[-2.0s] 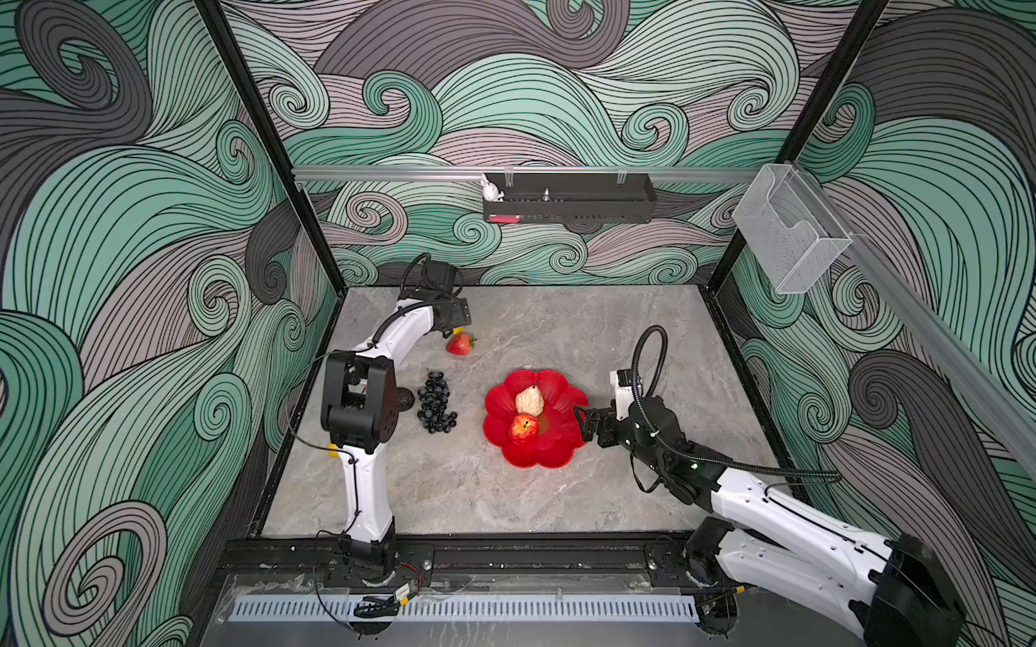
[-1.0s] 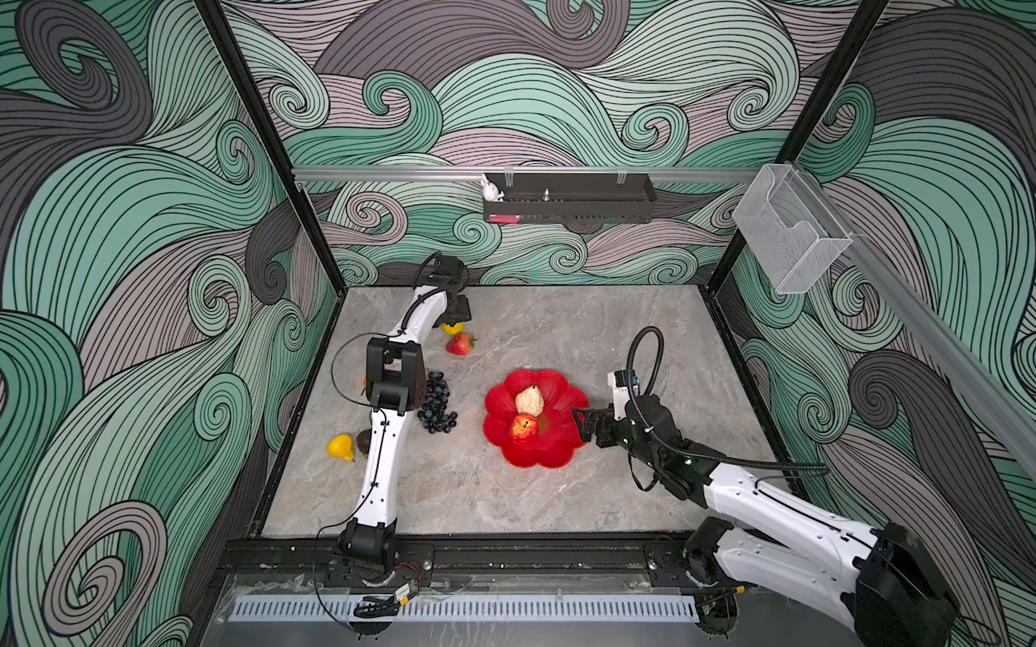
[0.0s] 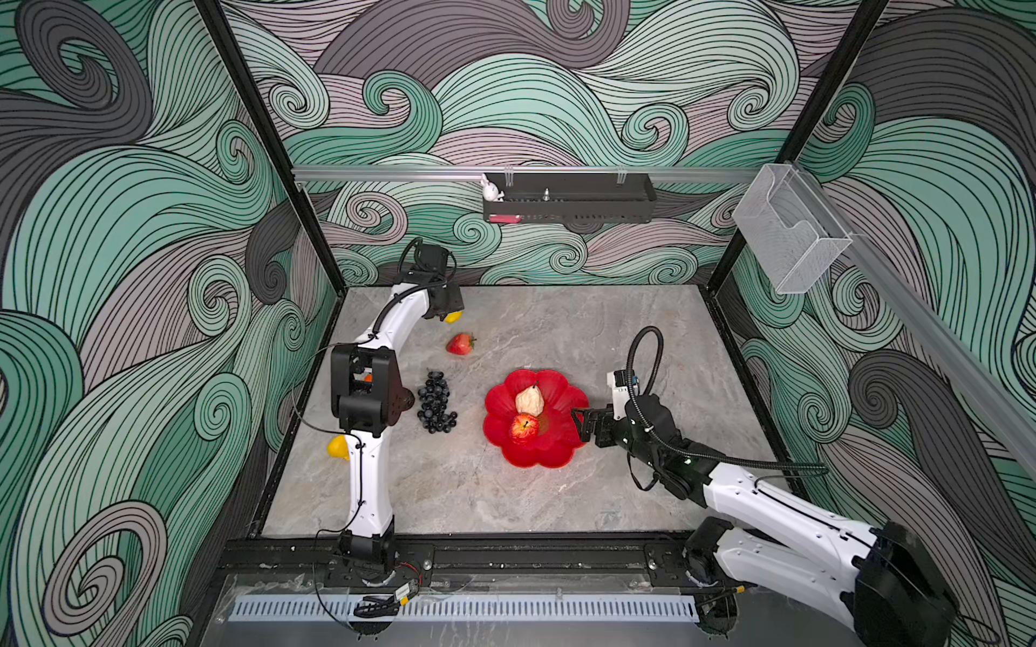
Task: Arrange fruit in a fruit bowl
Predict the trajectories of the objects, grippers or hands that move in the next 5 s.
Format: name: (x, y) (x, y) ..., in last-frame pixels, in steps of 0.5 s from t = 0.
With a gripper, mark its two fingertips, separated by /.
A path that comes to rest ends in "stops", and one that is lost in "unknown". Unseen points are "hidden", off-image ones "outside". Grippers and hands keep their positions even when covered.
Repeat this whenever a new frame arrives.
yellow lemon: (452, 314) (485, 346) (517, 371) (548, 394) (562, 406) (564, 409) (567, 414) (557, 422) stops
robot's left gripper: (438, 309)/(457, 303) (467, 345)/(484, 339) (519, 376)/(535, 382) (545, 396)/(559, 412) (555, 403)/(568, 422) (555, 403)/(570, 427) (505, 387)/(538, 415) (446, 389)/(489, 404) stops
robot's right gripper: (572, 411)/(606, 407) (569, 395)/(599, 399) (567, 399)/(590, 411) (559, 403)/(580, 414) (555, 409)/(573, 418) (558, 410)/(573, 417) (561, 414)/(579, 418) (550, 419)/(569, 422) stops

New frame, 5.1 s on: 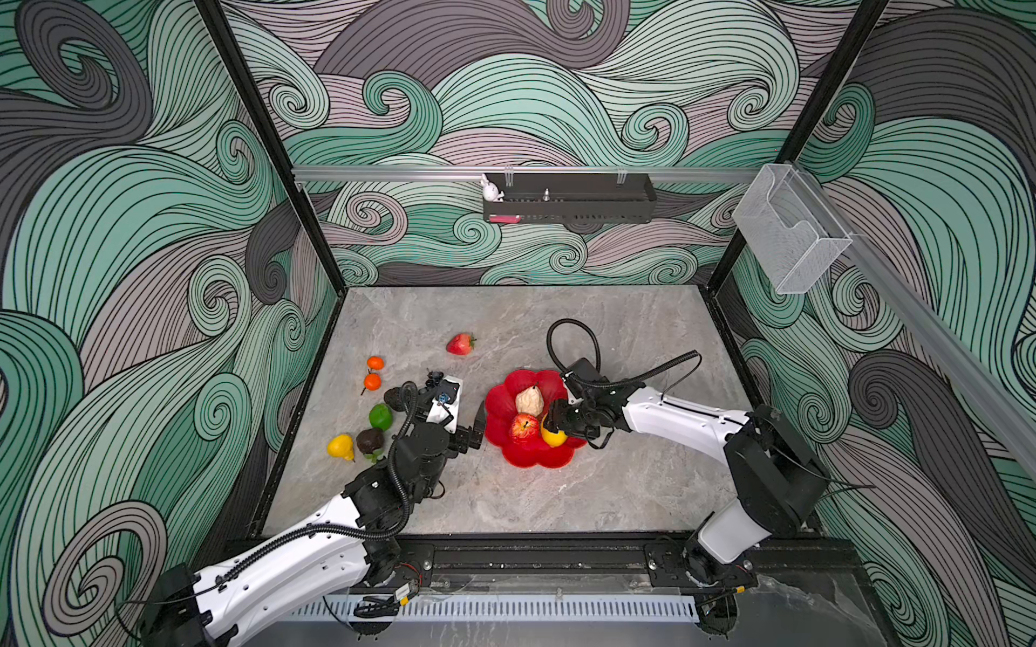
robot's left gripper: (438, 389)/(482, 402) (438, 389)/(482, 402) (440, 390)/(483, 403) (434, 383)/(477, 386) (381, 405)/(421, 387) (380, 413)/(411, 393) (394, 407)/(419, 388) (392, 410)/(415, 392) (396, 409)/(414, 394) (397, 411)/(413, 398) (417, 379)/(435, 371)
robot's right gripper: (544, 424)/(567, 429) (543, 422)/(567, 427) (540, 418)/(568, 425) (552, 404)/(583, 406) (577, 422)/(607, 419) (579, 431)/(608, 427) (579, 429)/(608, 424) (578, 428)/(607, 424) (577, 428)/(606, 424) (579, 428)/(609, 424) (584, 427)/(614, 428)

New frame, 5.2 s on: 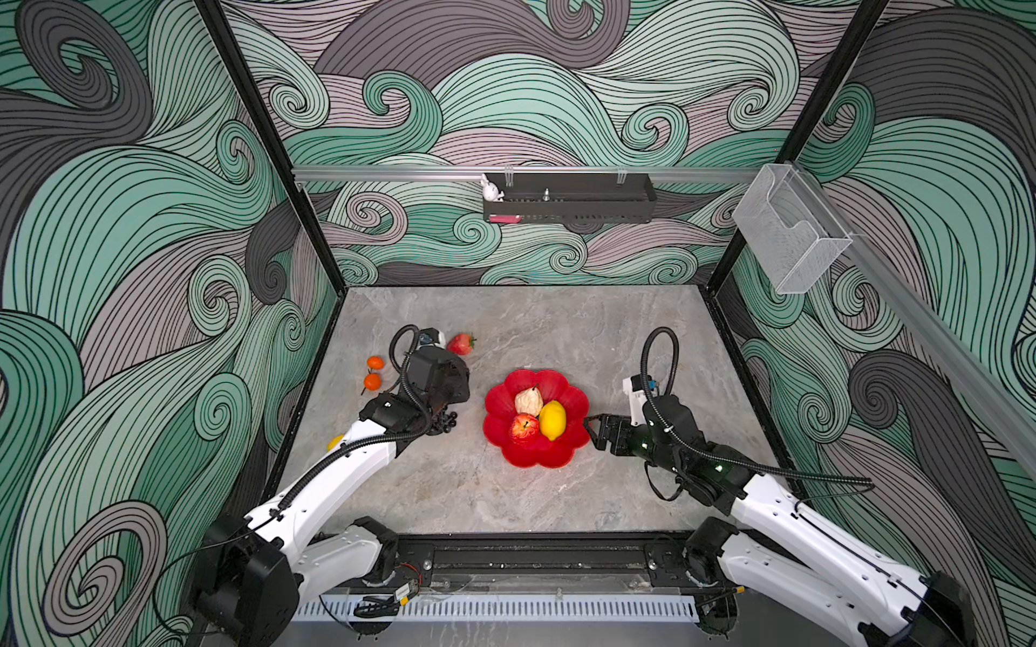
dark avocado: hidden hidden hidden (562, 430) (564, 432) (565, 433) (570, 426) (577, 405) (567, 389) (554, 385) (551, 387)
robot's left gripper: (447, 375)/(466, 372) (512, 395)/(528, 405) (540, 414)/(552, 432) (553, 424)/(563, 443) (558, 424)/(569, 444) (558, 425)/(569, 445) (554, 416)/(569, 445) (501, 398)/(531, 424) (444, 397)/(481, 411) (439, 396)/(477, 408) (432, 396)/(471, 405)
robot's right gripper: (584, 421)/(614, 424) (582, 414)/(607, 421) (569, 414)/(590, 422) (555, 420)/(576, 427) (553, 425)/(571, 431) (555, 426)/(569, 429) (557, 424)/(570, 426) (571, 405)/(588, 403) (557, 392)/(575, 387) (544, 382)/(561, 377) (543, 383)/(560, 379)

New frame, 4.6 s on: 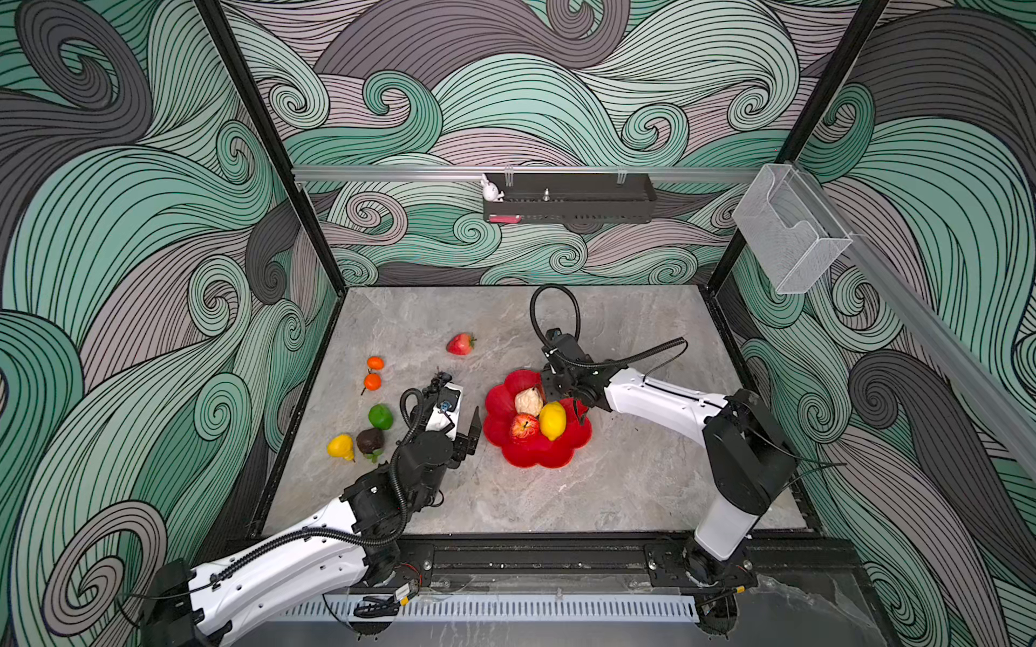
robot's left gripper: (438, 396)/(477, 408) (429, 396)/(468, 405) (419, 396)/(459, 402) (411, 397)/(452, 401) (417, 398)/(456, 402) (432, 389)/(470, 391) (372, 432)/(411, 416) (356, 456)/(389, 433) (365, 450)/(391, 427) (380, 444)/(404, 421) (380, 438)/(406, 417)
robot's right gripper: (543, 381)/(561, 376) (543, 384)/(560, 380) (541, 385)/(560, 381) (541, 383)/(565, 378) (564, 377)/(591, 374) (590, 414)/(619, 411) (592, 430)/(619, 428) stops

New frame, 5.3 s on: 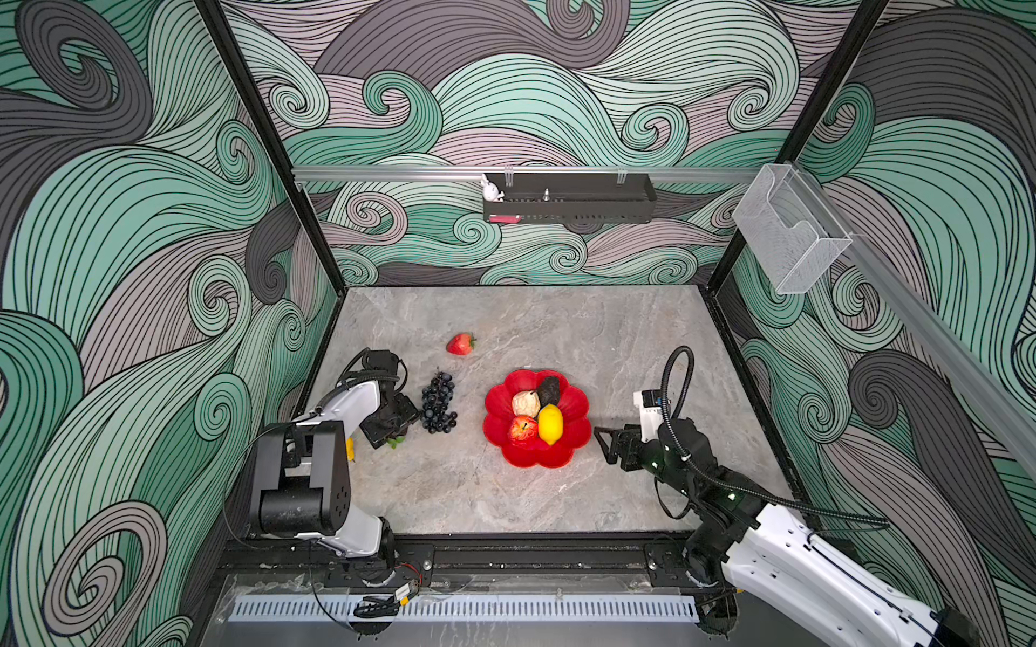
dark purple mangosteen with green cap: (388, 432) (393, 429) (422, 418) (466, 405) (499, 403) (514, 404) (517, 403) (520, 401) (521, 401) (524, 401) (536, 400)
robot's left gripper: (386, 441)/(411, 423) (392, 437)/(412, 423) (403, 420)/(418, 402) (471, 410)/(481, 392) (504, 408)/(511, 390) (513, 412)/(521, 394) (514, 412)/(521, 394) (519, 409)/(526, 391) (519, 411)/(527, 393) (525, 411)/(534, 393) (515, 414)/(534, 390)
robot's right gripper: (595, 430)/(623, 428) (595, 430)/(623, 427) (586, 427)/(610, 426) (545, 427)/(562, 425) (526, 427)/(539, 422) (521, 421)/(531, 416) (522, 421)/(528, 418) (522, 422)/(528, 418) (523, 421)/(529, 418) (527, 421)/(530, 420) (536, 420)/(539, 419)

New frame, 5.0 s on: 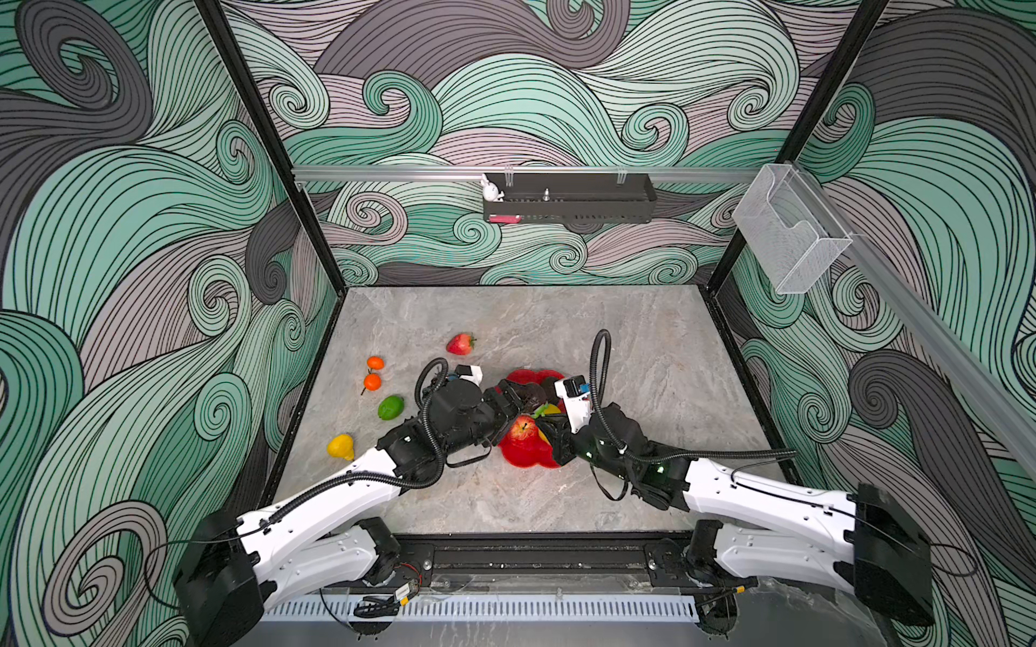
dark purple mangosteen with green cap: (536, 400) (560, 400) (571, 403) stops
robot's left gripper: (515, 414)/(534, 390) (434, 388)/(473, 380) (395, 405)/(441, 400) (392, 415)/(438, 412) (389, 414)/(435, 411) (389, 414)/(435, 411) (389, 414)/(435, 411) (393, 413)/(439, 411) (408, 397)/(453, 395) (347, 421)/(390, 398) (310, 464)/(339, 427)
robot's right gripper: (536, 420)/(539, 419) (576, 423)/(579, 422) (585, 423)/(588, 421) (583, 414)/(586, 412) (585, 417)/(588, 415) (584, 416)/(586, 415) (583, 416)/(591, 413) (584, 403)/(597, 398) (602, 403)/(627, 396) (600, 422)/(627, 418) (589, 428)/(615, 424)

